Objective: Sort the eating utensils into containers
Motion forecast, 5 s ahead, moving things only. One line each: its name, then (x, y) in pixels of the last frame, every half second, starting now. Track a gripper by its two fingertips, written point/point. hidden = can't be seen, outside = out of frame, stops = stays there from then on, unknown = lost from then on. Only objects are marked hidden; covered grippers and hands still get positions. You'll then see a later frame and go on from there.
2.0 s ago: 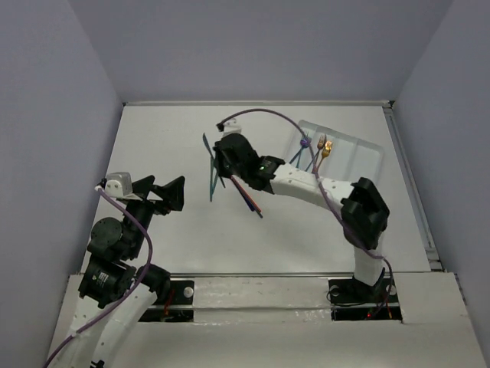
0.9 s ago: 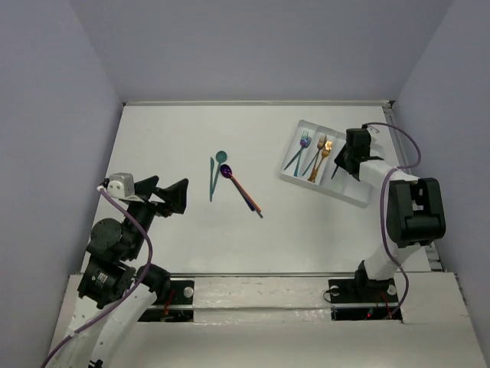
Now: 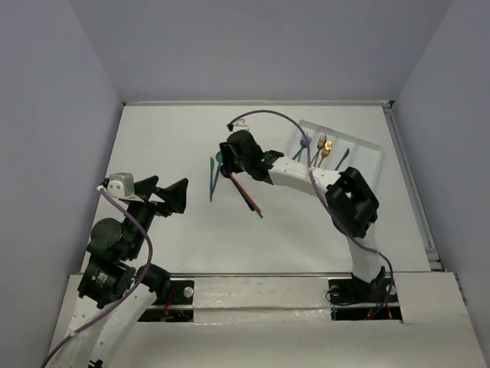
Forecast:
teal knife: (211, 179) (211, 179) (211, 179) (208, 180) (213, 166) (307, 150) (340, 158) (345, 164) stops
right gripper: (224, 170)/(221, 158) (214, 182)/(205, 182) (215, 185)/(207, 186) (211, 187)/(207, 187) (215, 172)/(213, 169) (304, 161)/(302, 157) (336, 163)/(334, 160) (338, 164)/(331, 158) (295, 166)/(285, 162) (251, 189)/(245, 190) (252, 193)/(245, 196)

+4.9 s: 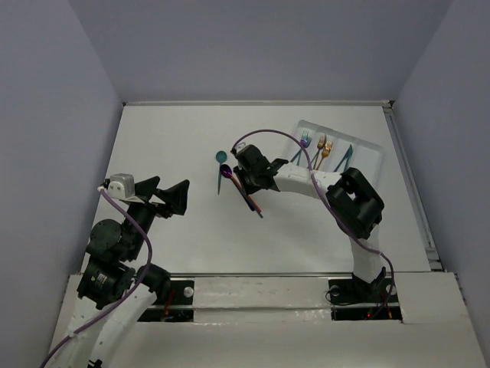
right gripper: (253, 192)/(246, 194) (248, 200)/(240, 204) (248, 203)/(239, 207) (265, 184)/(257, 186) (289, 159)/(281, 157) (297, 155)/(288, 153) (299, 155)/(288, 155) (300, 153)/(289, 153) (298, 153)/(293, 153) (302, 155)/(298, 154) (307, 151)/(304, 149)

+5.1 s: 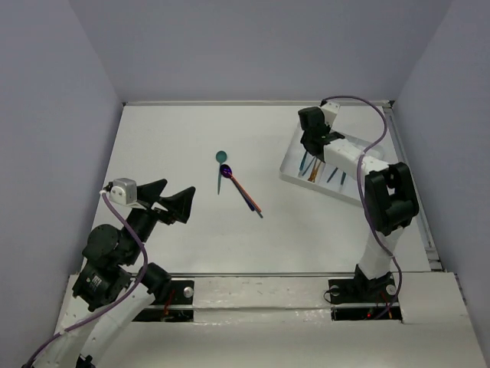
iridescent fork: (309, 148) (316, 155) stops
teal fork: (309, 148) (321, 156) (319, 158) stops
orange chopstick: (246, 194) (246, 194) (246, 194) (246, 194) (246, 194) (247, 193) (250, 192) (258, 189) (272, 182) (232, 244) (203, 289)
dark blue chopstick: (249, 199) (249, 199) (249, 199) (249, 199) (249, 199) (250, 199) (251, 199) (259, 192) (268, 172) (258, 161) (250, 155)
right gripper: (309, 150)/(305, 148) (322, 156)/(318, 154) (322, 155)/(315, 151) (315, 150)/(303, 144) (252, 197)/(245, 199) (253, 198)/(247, 199) (254, 198)/(250, 200) (264, 193)/(260, 194) (296, 174)/(291, 172) (288, 182)/(284, 178) (264, 207)/(259, 204)

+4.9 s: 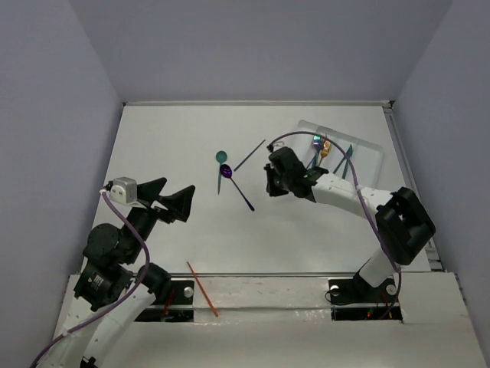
orange chopstick: (202, 289) (204, 288) (204, 288) (206, 287) (222, 259) (340, 178) (363, 164) (361, 165) stops
left gripper: (166, 178)/(194, 186) (159, 177)/(188, 181) (150, 178)/(180, 179) (144, 178)/(175, 177) (143, 178)/(174, 178) (150, 180)/(179, 183) (153, 182)/(182, 188) (155, 181)/(184, 187) (157, 179)/(186, 184) stops
right gripper: (272, 195)/(267, 191) (232, 256)/(225, 259) (216, 282)/(209, 288) (211, 294)/(204, 300) (225, 267)/(220, 270) (335, 181)/(332, 178) (361, 166)/(356, 163) (328, 173)/(321, 163) (286, 181)/(278, 162) (251, 185)/(242, 161) (247, 173)/(235, 162)

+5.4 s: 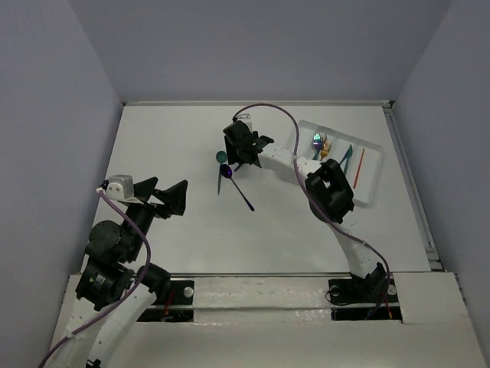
dark blue chopstick: (250, 155) (250, 154) (251, 155) (267, 151) (313, 127) (364, 170) (363, 173) stops
purple spoon: (236, 186) (236, 186) (236, 186) (236, 186) (236, 186) (236, 186) (236, 186) (236, 186) (235, 187) (234, 187) (267, 156)
left gripper: (157, 177)/(187, 180) (157, 178)/(187, 181) (157, 178)/(187, 181) (157, 178)/(186, 182) (155, 181)/(184, 187) (155, 183)/(183, 192) (156, 183)/(184, 192) (157, 182)/(185, 189) (157, 180)/(186, 186) stops
right gripper: (244, 163)/(230, 163) (247, 165)/(238, 165) (251, 169)/(246, 169) (266, 169)/(262, 168) (324, 162)/(320, 158) (358, 176)/(354, 173) (330, 175)/(321, 173) (287, 180)/(276, 180) (263, 185)/(255, 187) (240, 191)/(234, 194) (268, 166)/(264, 165)

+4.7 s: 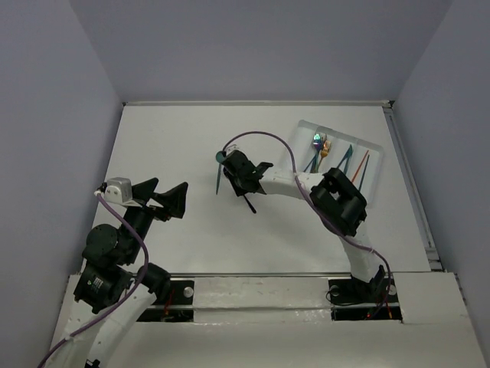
purple spoon: (239, 189) (286, 135) (300, 146) stops
teal spoon: (220, 171) (220, 171) (220, 171) (220, 171) (220, 171) (220, 171) (220, 171) (236, 176) (271, 160) (299, 149) (299, 150)
right gripper: (243, 193)/(238, 195) (286, 147)/(282, 145) (300, 149)/(296, 146) (300, 154)/(294, 150) (280, 149)/(269, 144) (225, 181)/(214, 182) (223, 179)/(215, 179) (237, 184)/(232, 183) (271, 167)/(266, 165) (299, 153)/(293, 150) (302, 152)/(289, 144)

